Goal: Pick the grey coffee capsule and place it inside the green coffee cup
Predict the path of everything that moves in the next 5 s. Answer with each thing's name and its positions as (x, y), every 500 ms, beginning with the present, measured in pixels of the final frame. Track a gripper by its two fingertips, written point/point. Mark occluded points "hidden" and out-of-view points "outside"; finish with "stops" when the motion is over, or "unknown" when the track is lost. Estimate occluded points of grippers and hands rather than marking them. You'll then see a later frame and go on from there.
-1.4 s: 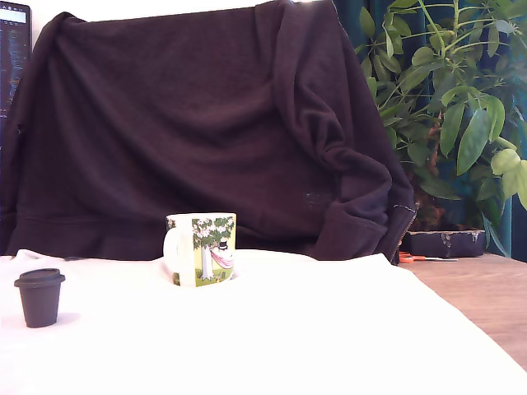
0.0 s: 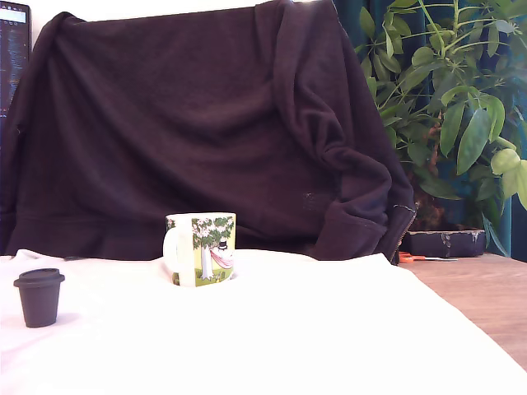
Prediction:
grey coffee capsule: (40, 297) (40, 297) (40, 297) (40, 297) (40, 297) (42, 294) (45, 281) (79, 215) (152, 143) (194, 186) hidden
gripper: outside outside outside/(18, 233) outside/(23, 315) (5, 312)/(60, 307) (28, 297)/(74, 294) (30, 299)/(59, 298) (76, 211)/(96, 208) (153, 152)/(170, 148) (198, 194)/(213, 190) (195, 212)/(218, 210)

